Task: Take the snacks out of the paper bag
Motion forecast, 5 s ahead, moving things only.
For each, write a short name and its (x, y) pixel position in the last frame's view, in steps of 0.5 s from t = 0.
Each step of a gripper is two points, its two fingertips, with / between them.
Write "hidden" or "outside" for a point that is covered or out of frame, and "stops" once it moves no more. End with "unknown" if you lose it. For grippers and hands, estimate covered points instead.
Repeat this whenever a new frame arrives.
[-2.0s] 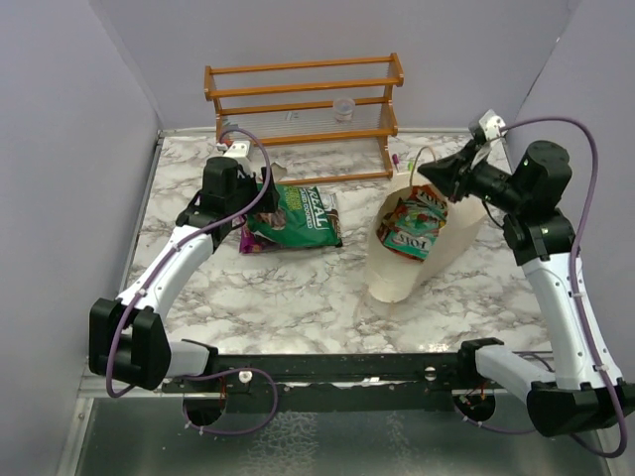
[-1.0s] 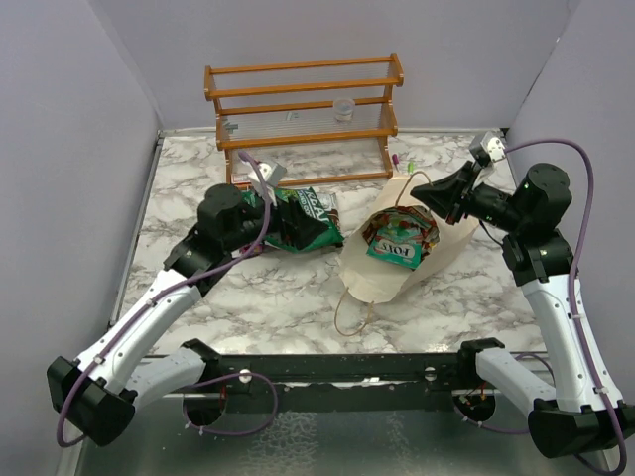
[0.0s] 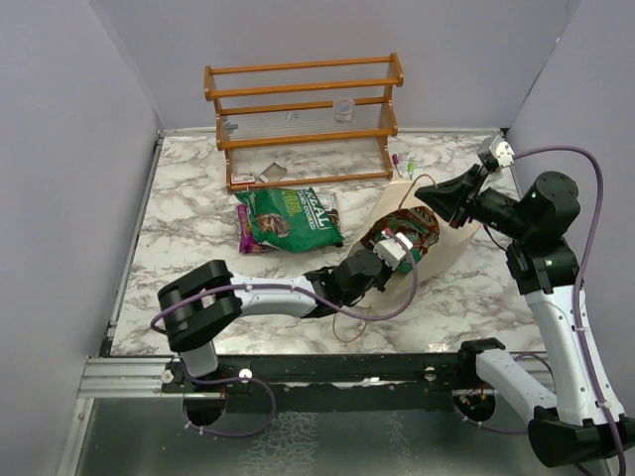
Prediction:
teal Fox's candy packet: (401, 247) (402, 249) (402, 249) hidden hidden (399, 252) (373, 245) (309, 209) (261, 183) (260, 197) (260, 210)
left gripper: (403, 270)/(399, 248) (418, 256)/(406, 237) (422, 245)/(410, 229) (423, 238)/(413, 226) (416, 238)/(412, 233) (405, 247)/(402, 242) (372, 251)/(370, 245) (312, 220)/(309, 216) (266, 196)/(262, 193) (267, 203)/(259, 199) (268, 209)/(257, 205)

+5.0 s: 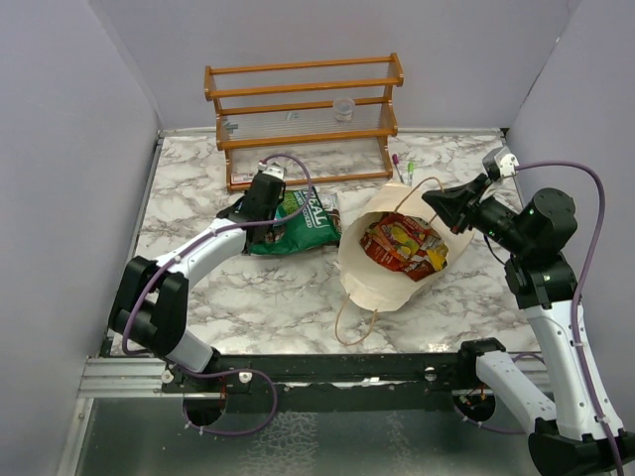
paper bag: (401, 247) (401, 247) (401, 247) (401, 247) (401, 247) (402, 247) (403, 243) (402, 242) (404, 239) (405, 234) (405, 230)
orange Fox's candy packet: (402, 239) (402, 239) (402, 239) (402, 239) (402, 240) (405, 242) (408, 243) (409, 243) (416, 240) (415, 238) hidden
yellow M&M's packet: (435, 255) (435, 255) (435, 255) (435, 255) (434, 255) (432, 255) (430, 251) (430, 250) (436, 247) (435, 242) (433, 237)
left gripper: (268, 209)/(257, 205) (298, 245)/(302, 228) (337, 290)/(359, 261) (385, 279)/(386, 256) (420, 267)/(407, 249) (423, 254)/(410, 236) (420, 238)/(408, 221) (413, 233)/(401, 217) (419, 228)/(407, 213) (429, 231)/(415, 212) (429, 223)/(416, 208)

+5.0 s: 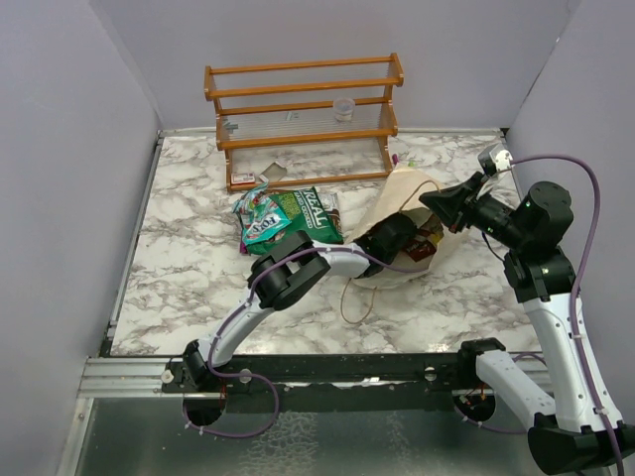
paper bag: (405, 229) (399, 233) (396, 235) (396, 235) (396, 227) (394, 226) (395, 234) (397, 240) (395, 237) (396, 240) (398, 243)
left gripper: (429, 222)/(416, 207) (417, 220)/(406, 208) (416, 222)/(406, 209) (423, 224)/(412, 209) (429, 220)/(417, 206) (423, 215)/(416, 207) (413, 221)/(409, 216) (408, 235)/(405, 230) (413, 241)/(409, 237) (415, 244)/(411, 239) (405, 248)/(402, 243)

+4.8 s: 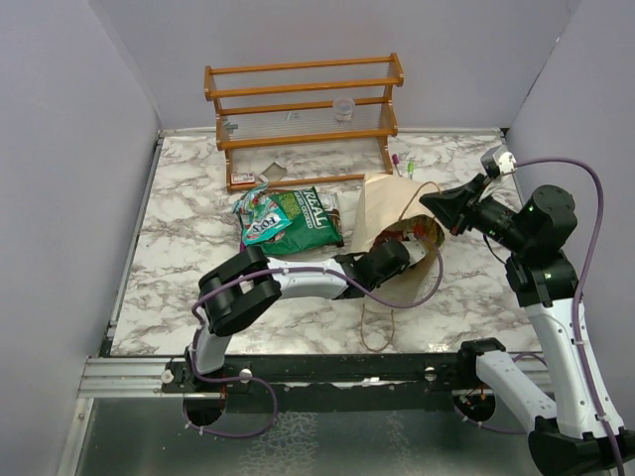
orange Fox's candy packet: (407, 241) (408, 258) (363, 258) (315, 200) (299, 199) (295, 201) stops
left gripper: (415, 245)/(411, 240) (390, 254)/(388, 248) (340, 254)/(338, 248) (301, 209)/(297, 205) (299, 201)/(294, 198) (303, 200)/(293, 195) (308, 203)/(286, 190) (303, 211)/(274, 190) (306, 251)/(312, 225) (372, 307)/(390, 286) (415, 289)/(408, 269)

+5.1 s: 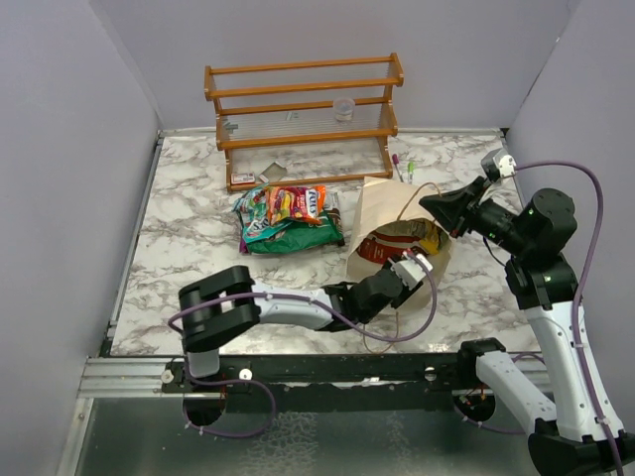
yellow M&M's packet: (429, 241) hidden hidden hidden (423, 239) (414, 252) (384, 251) (317, 208) (256, 182) (268, 203) (264, 201)
left gripper: (422, 281)/(408, 261) (434, 258)/(413, 236) (443, 244)/(418, 223) (437, 237)/(423, 224) (427, 238)/(420, 230) (413, 256)/(411, 250) (379, 266)/(378, 259) (315, 228)/(311, 223) (265, 195)/(260, 192) (268, 206)/(263, 200) (269, 216)/(271, 202)

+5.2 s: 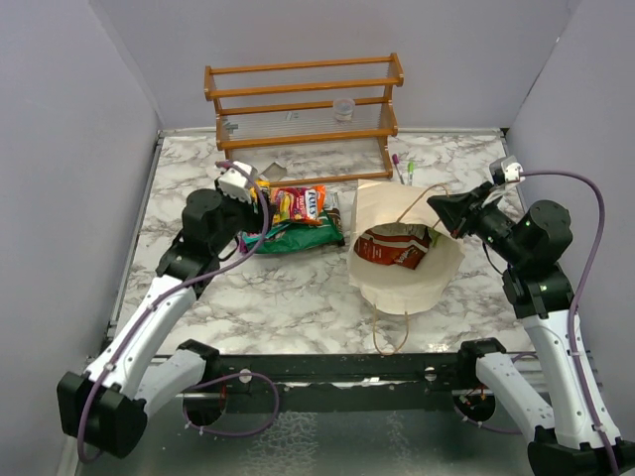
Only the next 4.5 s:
dark red chip bag: (394, 245) (393, 246) (393, 247) (393, 247) (395, 247) (403, 243) (403, 241) (390, 249) (372, 259) (355, 260)
small light green packet: (430, 236) (428, 238) (428, 239) (428, 239) (428, 239) hidden hidden (431, 242) (417, 242) (403, 238)
left gripper: (270, 220)/(275, 203) (325, 280)/(343, 249) (394, 294)/(394, 263) (416, 274)/(407, 251) (421, 262)/(406, 243) (417, 251)/(403, 236) (408, 239)/(400, 230) (398, 240)/(394, 234) (378, 244)/(375, 238) (361, 237)/(359, 230)

